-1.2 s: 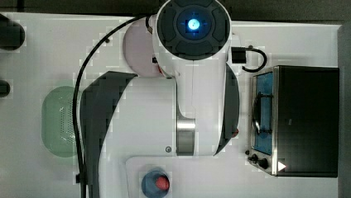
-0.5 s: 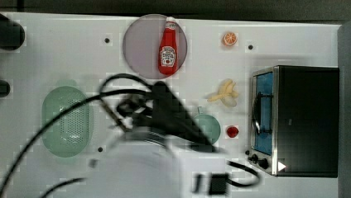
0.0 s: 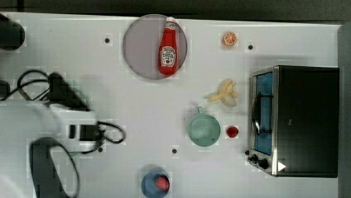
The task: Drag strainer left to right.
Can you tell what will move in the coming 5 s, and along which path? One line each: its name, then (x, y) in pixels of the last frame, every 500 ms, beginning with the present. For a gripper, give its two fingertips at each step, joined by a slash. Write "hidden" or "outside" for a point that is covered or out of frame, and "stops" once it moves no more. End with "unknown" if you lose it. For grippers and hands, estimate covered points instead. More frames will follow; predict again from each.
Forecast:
green oval strainer: (67, 121) (67, 121) (67, 121) (67, 121) (71, 120) (77, 119) (92, 116) (115, 113) (138, 112) (157, 113) (168, 113)
gripper: (94, 134)/(71, 106) (62, 147)/(51, 119) (62, 129)/(58, 103) (83, 127)/(84, 104) (91, 132)/(92, 110) (94, 135)/(95, 114) (109, 128)/(112, 106) (134, 123)/(137, 101) (155, 124)/(156, 102) (172, 122)/(174, 100) (182, 123)/(181, 101)

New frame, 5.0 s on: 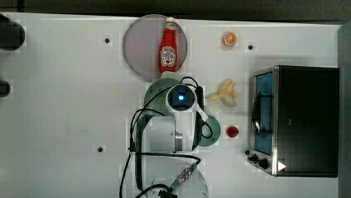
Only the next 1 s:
gripper: (183, 123)/(182, 102) (169, 108)/(159, 84) (179, 92)/(158, 69)

